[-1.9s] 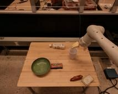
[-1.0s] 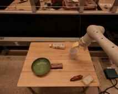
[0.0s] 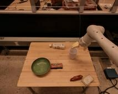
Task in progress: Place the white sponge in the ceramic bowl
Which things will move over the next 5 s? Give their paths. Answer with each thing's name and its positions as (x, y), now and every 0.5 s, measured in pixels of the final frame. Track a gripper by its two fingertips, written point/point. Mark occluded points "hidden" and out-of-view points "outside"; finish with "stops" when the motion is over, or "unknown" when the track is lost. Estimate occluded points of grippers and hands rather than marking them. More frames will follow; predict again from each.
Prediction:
robot's right gripper: (83, 50)/(72, 49) (83, 50)/(72, 49) (83, 50)/(72, 49) (86, 51)/(74, 49) (93, 60)/(80, 57) (93, 61)/(81, 58) (98, 67)/(84, 63) (100, 76)/(86, 71) (100, 76)/(86, 72) (101, 81)/(87, 75) (99, 82)/(85, 75)

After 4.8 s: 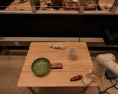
white sponge: (88, 80) (88, 80) (88, 80) (88, 80) (88, 80) (88, 80) (89, 81) (90, 81) (90, 77) (87, 70) (71, 65)
robot's right gripper: (100, 82)/(86, 75) (98, 81)/(85, 74) (97, 81)/(85, 73) (97, 82)/(85, 74) (96, 82)/(83, 75) (95, 83)/(82, 75) (90, 81)/(84, 77) (88, 79)/(88, 78) (89, 76)/(89, 75) (86, 66)/(85, 66) (67, 61)/(66, 61)

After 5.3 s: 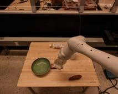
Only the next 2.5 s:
white sponge: (58, 65) (52, 65) (52, 65) (46, 58) (43, 61) (40, 63)
robot's right gripper: (57, 62)/(56, 62) (50, 62)/(50, 62) (50, 62)/(50, 61) (45, 56)/(45, 55) (41, 58)/(40, 58) (40, 61)/(35, 59)

